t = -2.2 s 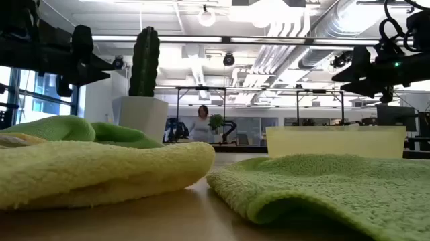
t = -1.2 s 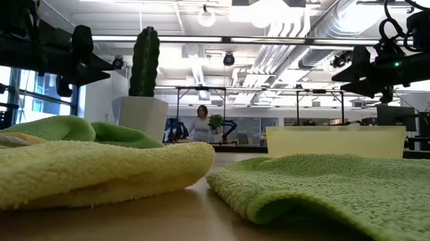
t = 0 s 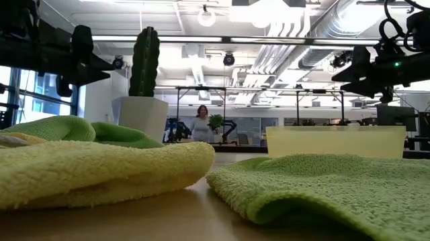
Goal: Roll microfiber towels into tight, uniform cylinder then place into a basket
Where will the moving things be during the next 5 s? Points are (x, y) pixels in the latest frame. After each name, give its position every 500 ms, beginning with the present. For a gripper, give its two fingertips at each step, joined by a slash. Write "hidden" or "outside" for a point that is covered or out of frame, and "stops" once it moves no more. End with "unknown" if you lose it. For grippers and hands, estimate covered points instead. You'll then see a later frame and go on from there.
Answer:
robot's left gripper: (111, 69)/(115, 62) (111, 69)/(115, 62) (111, 69)/(115, 62) (111, 69)/(115, 62) (111, 69)/(115, 62) (110, 65)/(114, 58) (115, 49)/(116, 40) outside outside outside outside
robot's right gripper: (332, 80)/(340, 88) (332, 80)/(340, 88) (332, 80)/(340, 88) (332, 80)/(340, 88) (332, 80)/(340, 88) (332, 80)/(340, 88) (332, 80)/(340, 88) (332, 80)/(340, 88) (333, 64)/(340, 74) (333, 63)/(340, 73) (333, 40)/(335, 52)

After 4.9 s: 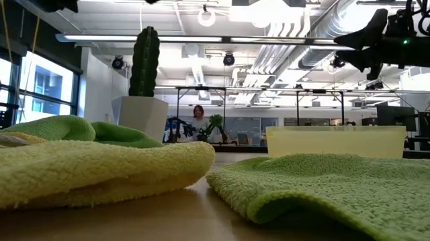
light green microfiber towel: (333, 191) (333, 191) (333, 191) (333, 191) (333, 191) (333, 191) (333, 190) (358, 179) (370, 170) stops
darker green microfiber towel: (79, 137) (79, 137) (79, 137) (79, 137) (79, 137) (79, 137) (79, 137) (77, 137) (67, 141) (62, 144) (62, 144)
robot's left gripper: outside outside (166, 83)/(165, 64) (152, 84)/(145, 63) (175, 89)/(175, 76) (182, 90)/(185, 79) (176, 85)/(174, 71) (124, 130)/(122, 125) (82, 141)/(82, 145) (78, 135)/(85, 140) (145, 96)/(154, 94)
robot's right gripper: (333, 41)/(335, 53) (334, 20)/(334, 32) (304, 33)/(301, 44) (332, 54)/(311, 68) (372, 84)/(332, 94) (362, 145)/(323, 147) (354, 191)/(319, 187) (400, 179)/(368, 177) (401, 164)/(376, 159) (359, 127)/(340, 129) (351, 111)/(331, 118)

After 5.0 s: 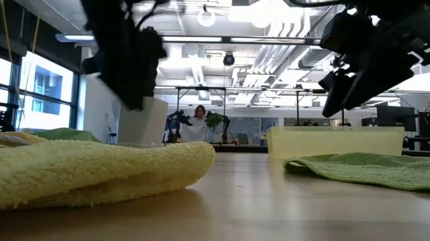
light green microfiber towel: (371, 169) (371, 169) (371, 169) (371, 169) (352, 173) (336, 174) (331, 176) (317, 180) (305, 183) (284, 185) (265, 186)
yellow fluffy towel: (97, 173) (97, 173) (46, 159) (27, 154) (24, 153) stops
robot's left gripper: (138, 99)/(146, 99) (124, 80)/(114, 53) outside outside (80, 56)/(69, 47) (225, 18)/(231, 0) (254, 61)/(264, 50) (232, 103)/(239, 98) (212, 129)/(219, 126) (212, 166)/(218, 165) (166, 162)/(156, 168)
robot's right gripper: (347, 109)/(327, 116) (394, 128)/(365, 134) (406, 129)/(373, 135) (407, 147)/(372, 148) (335, 170)/(312, 161) (330, 150)/(307, 142) outside/(418, 174) (335, 135)/(311, 128) (306, 138)/(295, 126) (305, 144)/(294, 135) (282, 130)/(274, 121)

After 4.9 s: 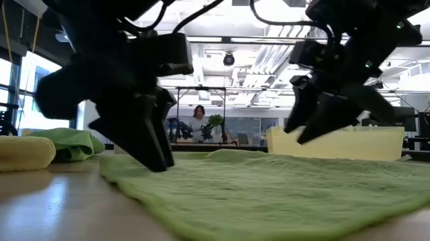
light green microfiber towel: (265, 187) (263, 178) (262, 174) (250, 175) (237, 175) (235, 175) (235, 175) (230, 176) (222, 177) (218, 177) (212, 176)
robot's left gripper: (165, 166)/(157, 172) (182, 149)/(173, 158) (212, 116)/(204, 119) (162, 165)/(148, 164) (120, 174)/(100, 177) (154, 126)/(138, 120) (122, 148)/(99, 147) (79, 184)/(46, 190) (56, 183)/(18, 189) (53, 183)/(13, 190) (53, 183)/(14, 190)
robot's right gripper: (296, 139)/(284, 129) (269, 141)/(263, 130) (285, 159)/(274, 144) (291, 161)/(276, 145) (286, 149)/(274, 131) (291, 147)/(277, 132) (302, 156)/(288, 143) (287, 150)/(277, 137) (286, 155)/(275, 144) (283, 144)/(275, 134) (291, 165)/(283, 152)

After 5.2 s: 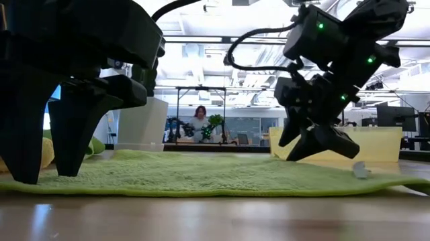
light green microfiber towel: (208, 175) (208, 175) (208, 175) (208, 175) (208, 175) (208, 175) (207, 176) (205, 174) (203, 157) (193, 131) (190, 141)
robot's left gripper: (53, 183)/(14, 190) (98, 144)/(68, 146) (29, 148)/outside (42, 180)/outside (43, 183)/outside (50, 182)/outside (52, 182)/(1, 199) (18, 178)/(15, 178) (72, 39)/(71, 39) (118, 64)/(118, 64) (144, 88)/(144, 88)
robot's right gripper: (290, 161)/(282, 146) (300, 142)/(290, 133) (364, 136)/(329, 126) (395, 189)/(347, 164) (428, 128)/(365, 122) outside/(390, 163) outside/(398, 180) (419, 180)/(419, 180) (390, 59)/(390, 59) (297, 98)/(297, 98) (281, 115)/(281, 115)

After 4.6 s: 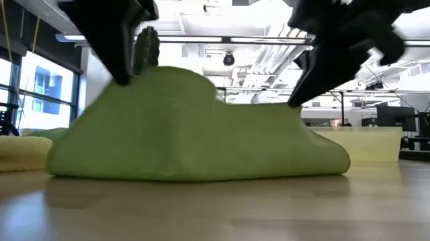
light green microfiber towel: (189, 134) (191, 142) (190, 148) (188, 149) (188, 150) (192, 155) (198, 159) (202, 161) (205, 162) (212, 167) (217, 169)
robot's left gripper: (130, 72)/(130, 72) (146, 90)/(146, 90) (138, 91)/(138, 91) (142, 93)/(142, 94) (145, 94)/(145, 94) (132, 109)/(132, 109) (125, 115)/(126, 120) (134, 123)/(132, 128) (147, 154)/(146, 157) (221, 150)/(224, 145) (183, 131)/(182, 128)
robot's right gripper: (291, 104)/(291, 104) (279, 118)/(279, 118) (271, 126)/(271, 126) (263, 141)/(263, 141) (262, 138)/(260, 134) (266, 156)/(264, 152) (265, 154)/(263, 150) (281, 147)/(278, 147) (288, 151)/(285, 147) (273, 141)/(271, 134) (293, 153)/(291, 150)

